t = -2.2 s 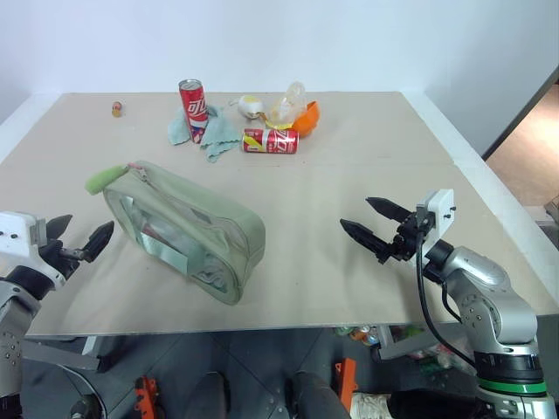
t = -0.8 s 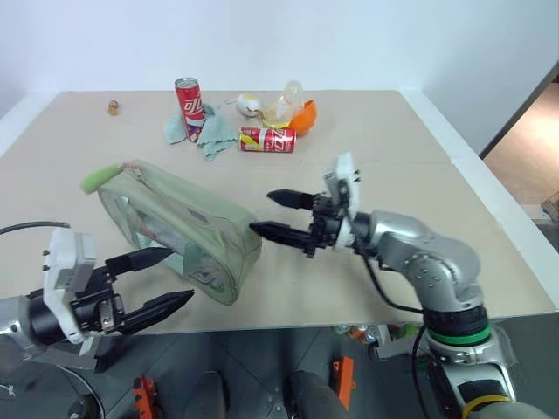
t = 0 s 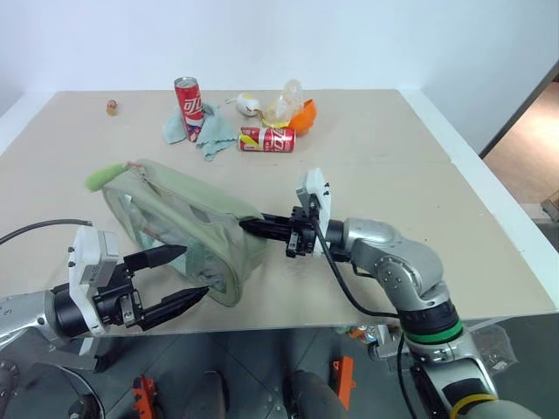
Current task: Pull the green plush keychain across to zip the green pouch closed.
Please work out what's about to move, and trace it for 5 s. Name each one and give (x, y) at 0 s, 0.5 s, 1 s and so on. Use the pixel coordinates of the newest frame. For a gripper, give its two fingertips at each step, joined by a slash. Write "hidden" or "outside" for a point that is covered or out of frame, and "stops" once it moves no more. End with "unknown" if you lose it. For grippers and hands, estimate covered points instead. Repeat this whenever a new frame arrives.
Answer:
green zippered pouch: (186, 230) (246, 208) (263, 202) (265, 206) (264, 207) (257, 210) (252, 214) (249, 218) (249, 223) stops
green plush keychain: (107, 176) (165, 175) (184, 173) (188, 174) (186, 175) (174, 181) (164, 176) (159, 177) (158, 186) (156, 190) (161, 183)
left gripper: (187, 249)/(210, 288) (200, 238)/(221, 277) (202, 233)/(224, 270) (205, 225)/(226, 261) (202, 224)/(223, 259) (192, 223)/(215, 254) (178, 228)/(204, 254) (132, 212)/(164, 230) (89, 179)/(124, 192) (127, 173)/(147, 188) (156, 173)/(165, 181)
right gripper: (245, 215)/(238, 223) (307, 170)/(303, 182) (322, 151)/(317, 176) (341, 178)/(321, 213) (330, 192)/(318, 210) (321, 198)/(314, 207) (316, 199)/(309, 207) (314, 204)/(307, 212) (316, 218)/(309, 227) (317, 229)/(311, 239) (317, 230)/(311, 239)

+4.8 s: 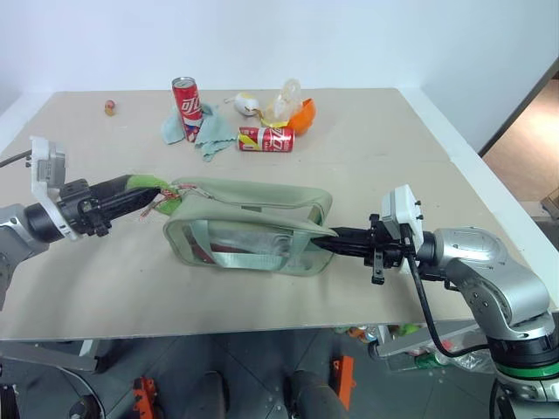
green zippered pouch: (249, 225) (251, 225) (250, 226) (248, 225) (247, 225) (248, 224) (259, 221) (269, 218) (281, 216) (291, 215) (297, 211)
green plush keychain: (156, 190) (179, 176) (228, 179) (220, 181) (211, 183) (208, 184) (215, 180) (222, 177) (232, 176) (246, 176) (266, 165)
left gripper: (152, 178)/(161, 189) (175, 168)/(182, 173) (227, 172)/(234, 182) (202, 181)/(217, 198) (176, 190)/(200, 214) (170, 205)/(192, 226) (186, 206)/(201, 221) (202, 207)/(210, 216) (216, 206)/(223, 211) (226, 203)/(233, 209) (231, 197)/(238, 203)
right gripper: (316, 230)/(310, 240) (318, 229)/(312, 238) (317, 228)/(310, 238) (314, 227)/(308, 237) (312, 226)/(305, 236) (306, 220)/(298, 233) (281, 195)/(271, 221) (256, 171)/(244, 210) (237, 155)/(226, 192) (237, 164)/(231, 182) (250, 156)/(246, 164)

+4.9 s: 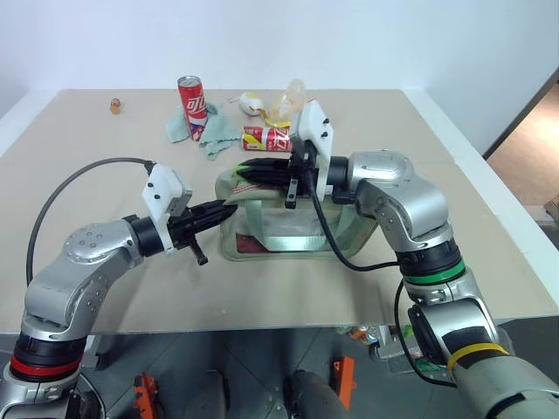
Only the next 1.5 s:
green zippered pouch: (297, 213) (299, 204) (286, 196) (273, 196)
green plush keychain: (257, 173) (304, 134) (383, 145) (344, 208)
left gripper: (231, 200)/(238, 206) (231, 184)/(238, 189) (215, 179)/(222, 182) (207, 173)/(212, 176)
right gripper: (239, 164)/(236, 172) (291, 121)/(286, 130) (367, 135)/(362, 141) (337, 200)/(334, 205)

